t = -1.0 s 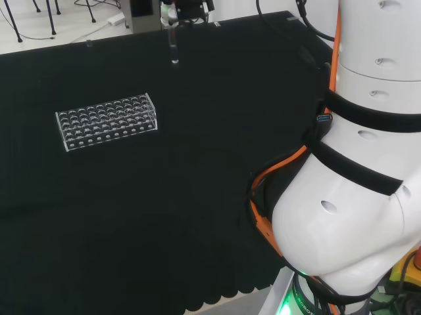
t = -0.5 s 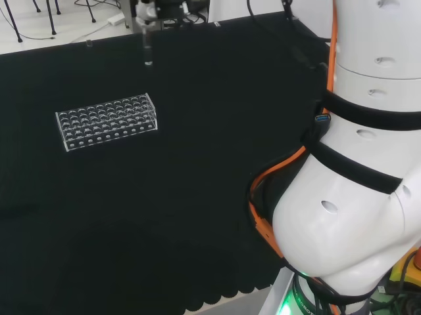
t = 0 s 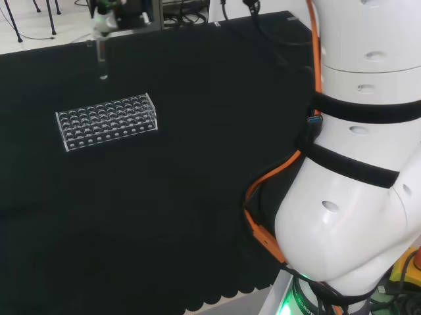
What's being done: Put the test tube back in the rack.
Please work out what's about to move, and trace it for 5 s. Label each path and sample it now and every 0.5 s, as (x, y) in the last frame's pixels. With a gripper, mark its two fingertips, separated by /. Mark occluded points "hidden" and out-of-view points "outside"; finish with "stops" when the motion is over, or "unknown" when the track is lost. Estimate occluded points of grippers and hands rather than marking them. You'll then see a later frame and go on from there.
clear glass test tube: (101, 57) (79, 70) (63, 81) (50, 89) (50, 98) (63, 97) (62, 99) (58, 101) (58, 104) (60, 107) (61, 111)
robot gripper: (99, 39)/(101, 33) (77, 53)/(78, 47) (61, 63)/(62, 57) (47, 71)/(48, 65) (47, 81)/(47, 74) (59, 81)/(60, 74) (58, 83)/(59, 76) (54, 85)/(54, 78) (54, 87)/(54, 81) (56, 91)/(56, 84) (57, 95)/(57, 89)

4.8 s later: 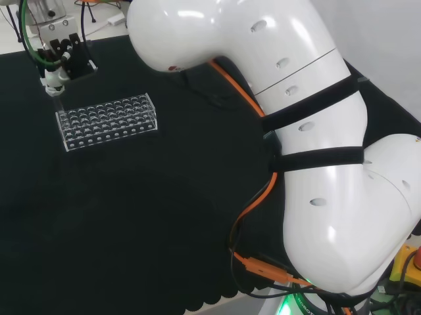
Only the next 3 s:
clear glass test tube: (60, 110) (62, 113) (65, 116) stops
robot gripper: (55, 94)/(55, 87) (60, 98)/(59, 91) (63, 103)/(62, 96) (61, 110)/(62, 101) (55, 114)/(67, 95) (49, 99)/(69, 74) (50, 45)/(83, 21)

